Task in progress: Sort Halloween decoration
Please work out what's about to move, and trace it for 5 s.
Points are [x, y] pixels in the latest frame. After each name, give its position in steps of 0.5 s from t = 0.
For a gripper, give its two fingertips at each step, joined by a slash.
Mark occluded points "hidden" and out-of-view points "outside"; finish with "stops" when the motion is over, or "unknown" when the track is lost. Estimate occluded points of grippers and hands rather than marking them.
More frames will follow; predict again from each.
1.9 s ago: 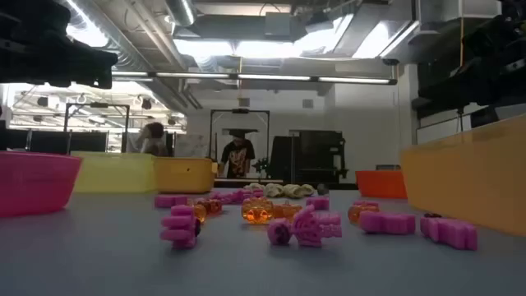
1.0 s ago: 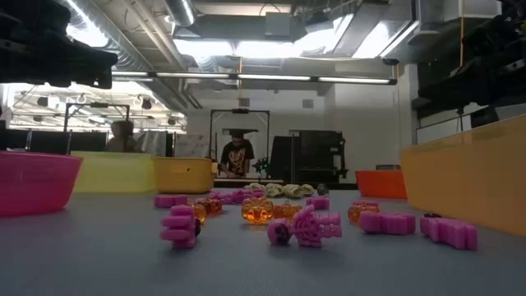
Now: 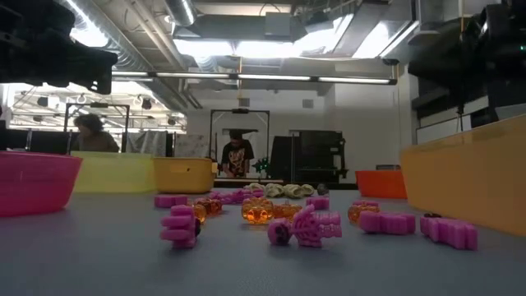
robot's left gripper: [113, 56]/[113, 56] [117, 59]/[117, 59] [124, 63]/[123, 63] stops
robot's right gripper: [410, 64]/[409, 69] [397, 29]/[394, 48] [341, 66]/[348, 68] [309, 129]/[315, 131] [303, 169]/[306, 167] [300, 185]/[303, 182] [302, 193]/[304, 191] [303, 193]/[304, 192] [302, 185]/[303, 184] [324, 152]/[324, 153] [372, 144]/[370, 146]

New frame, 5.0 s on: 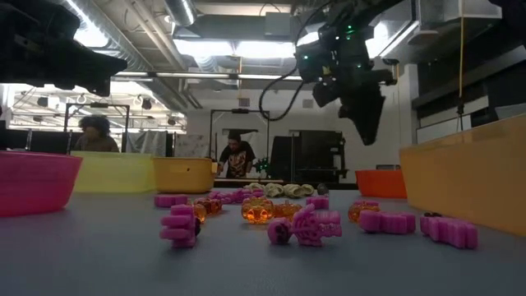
robot's left gripper: [124, 63]/[124, 63] [124, 54]/[124, 54] [125, 19]/[121, 14] [159, 15]/[154, 1] [235, 42]/[239, 35] [279, 95]/[280, 91] [273, 157]/[270, 159] [265, 176]/[260, 179] [263, 194]/[257, 197] stops
robot's right gripper: [372, 144]/[370, 146] [394, 158]/[388, 159] [397, 158]/[388, 158] [393, 142]/[385, 144] [405, 124]/[396, 127] [414, 130]/[405, 132] [398, 128]/[391, 130] [392, 127]/[386, 129] stops

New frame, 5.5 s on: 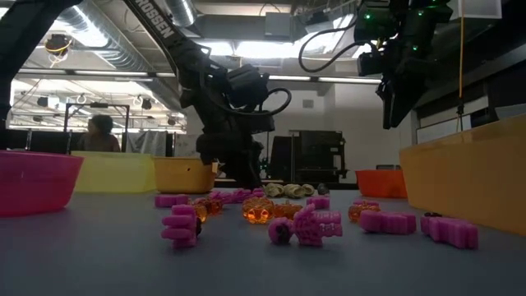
robot's left gripper: [260, 197]/[257, 199] [260, 193]/[259, 194] [261, 164]/[260, 164] [224, 152]/[222, 152] [184, 147]/[182, 147] [160, 138]/[158, 139] [138, 147]/[136, 148] [132, 149]/[129, 150] [132, 148]/[128, 151] [167, 127]/[169, 127] [188, 128]/[191, 125]
robot's right gripper: [392, 127]/[386, 129] [392, 127]/[386, 129] [392, 127]/[386, 129] [392, 127]/[386, 129] [389, 127]/[384, 129] [389, 127]/[384, 129] [389, 127]/[384, 129] [389, 127]/[384, 129] [386, 126]/[381, 128] [354, 115]/[352, 117] [308, 100]/[311, 102]

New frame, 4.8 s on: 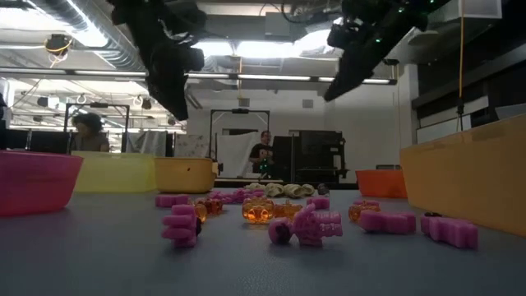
robot's left gripper: [184, 121]/[187, 118] [203, 131]/[206, 128] [210, 123]/[212, 118] [210, 123]/[212, 118] [210, 123]/[212, 118] [210, 123]/[212, 118] [211, 123]/[212, 118] [211, 123]/[212, 118] [217, 117]/[219, 112] [220, 114]/[223, 109] [219, 114]/[223, 110]
robot's right gripper: [323, 99]/[324, 101] [290, 126]/[295, 126] [289, 176]/[292, 173] [291, 190]/[293, 187] [290, 194]/[292, 190] [289, 194]/[290, 192] [290, 193]/[291, 192] [300, 172]/[301, 172] [327, 153]/[326, 154] [351, 136]/[350, 138] [392, 156]/[389, 156]

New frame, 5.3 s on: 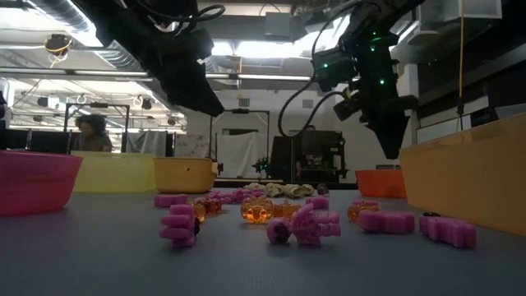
cream toy skull: [254, 188] [254, 188] [254, 188] [254, 188] [254, 188] hidden hidden hidden [219, 188] stops
robot's left gripper: [220, 114]/[223, 110] [220, 114]/[223, 110] [248, 89]/[252, 84] [282, 107]/[285, 103] [287, 162]/[290, 163] [284, 186]/[288, 189] [279, 189]/[283, 193] [273, 192]/[276, 196] stops
robot's right gripper: [394, 160]/[390, 159] [388, 161]/[384, 160] [389, 162]/[382, 159] [388, 162]/[382, 160] [383, 162]/[377, 160] stops

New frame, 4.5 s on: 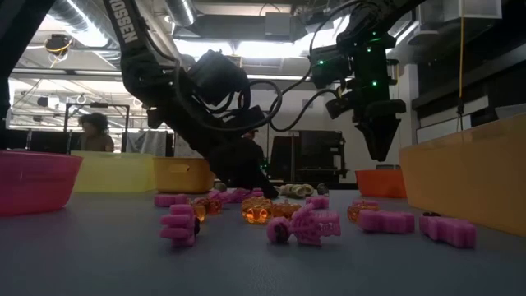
robot's left gripper: [273, 194]/[275, 197] [273, 193]/[275, 195] [260, 136]/[261, 136] [182, 116]/[183, 116] [126, 132]/[126, 133] [125, 130]/[126, 133] [133, 128]/[136, 132] [136, 128]/[139, 131] stops
robot's right gripper: [381, 162]/[375, 160] [381, 162]/[375, 160] [381, 162]/[375, 160] [380, 163]/[375, 160] [380, 163]/[374, 160] [380, 163]/[374, 160] [350, 162]/[346, 158] [323, 153]/[317, 154] [319, 170]/[312, 171] [324, 189]/[316, 187] [322, 202]/[315, 199]

